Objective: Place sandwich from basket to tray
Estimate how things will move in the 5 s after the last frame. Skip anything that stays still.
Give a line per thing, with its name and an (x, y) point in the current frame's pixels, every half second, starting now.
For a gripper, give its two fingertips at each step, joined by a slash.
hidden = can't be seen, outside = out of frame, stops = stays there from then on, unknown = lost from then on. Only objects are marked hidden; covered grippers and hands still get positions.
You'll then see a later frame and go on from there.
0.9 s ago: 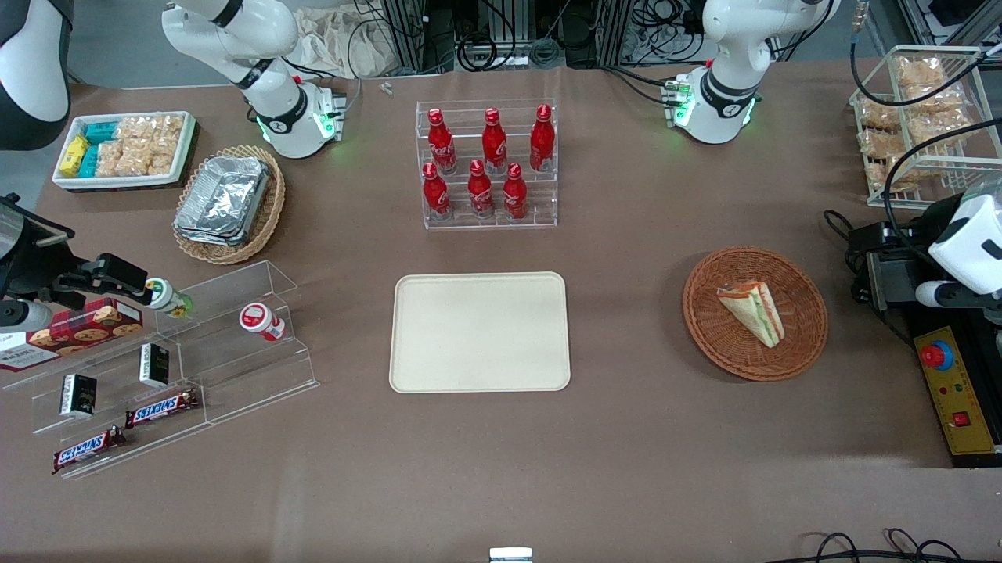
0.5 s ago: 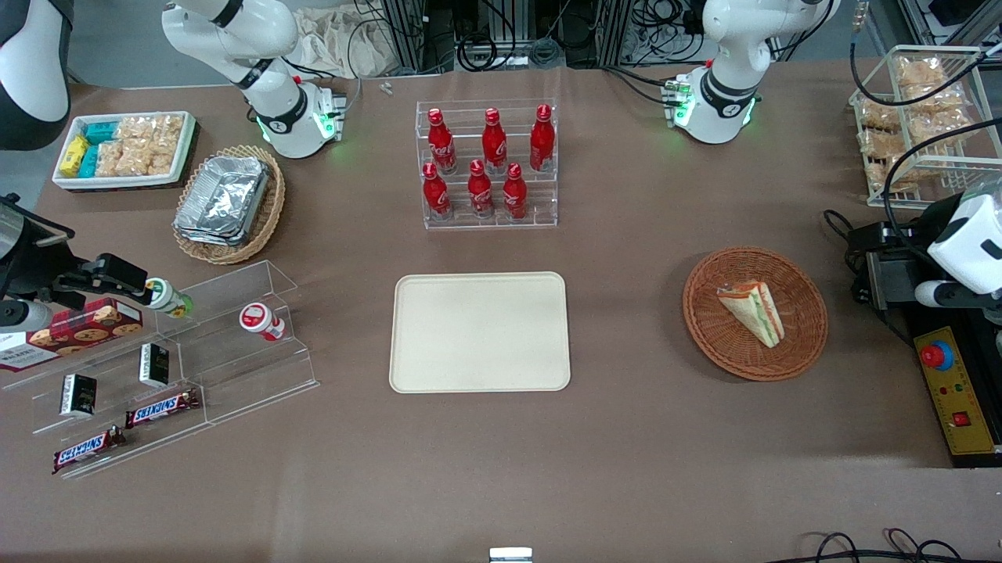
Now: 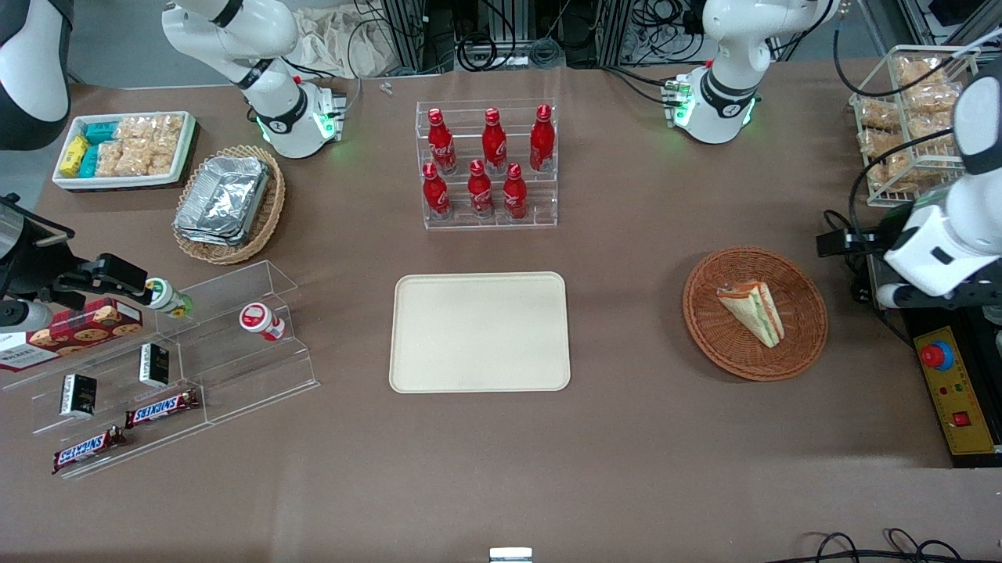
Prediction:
triangular sandwich: (755, 311) (755, 311) (755, 311) (755, 311) (755, 307) (755, 303) (727, 296) (676, 292) (605, 314) (554, 328) (543, 329)
gripper: (822, 251)/(882, 248) (777, 263)/(825, 250) (757, 288)/(793, 264) (745, 301)/(777, 276) (741, 303)/(766, 282) (751, 295)/(759, 288) (733, 274)/(739, 270) (667, 255)/(675, 254) (569, 283)/(577, 283) (547, 305)/(554, 305) (540, 308)/(547, 308)

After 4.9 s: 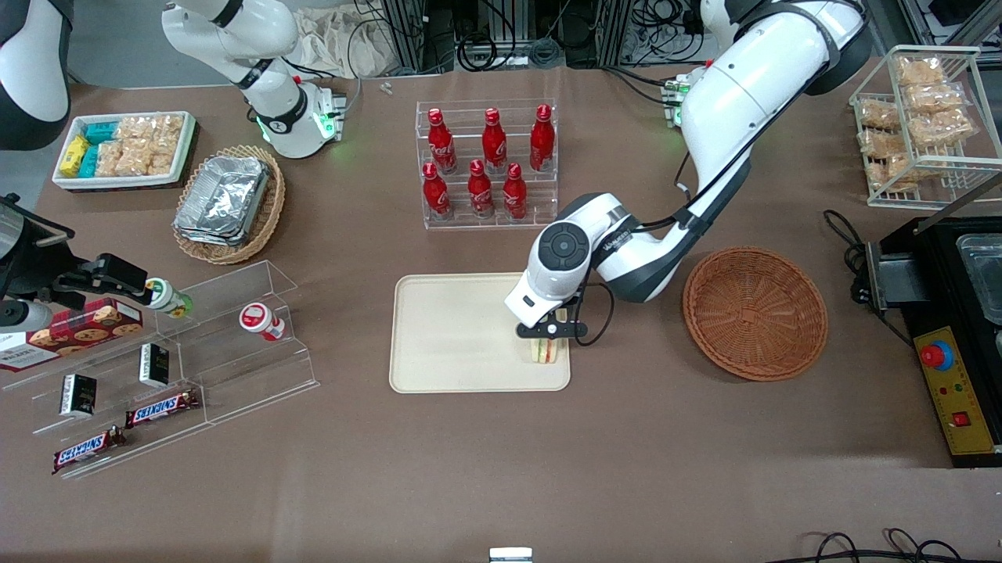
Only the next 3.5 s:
gripper: (540, 307)/(547, 307) (535, 313)/(554, 312) (554, 302)/(599, 289) (606, 297)/(652, 278) (667, 302)/(716, 281) (733, 298)/(786, 280) (807, 272)/(867, 263) (838, 268)/(898, 264)

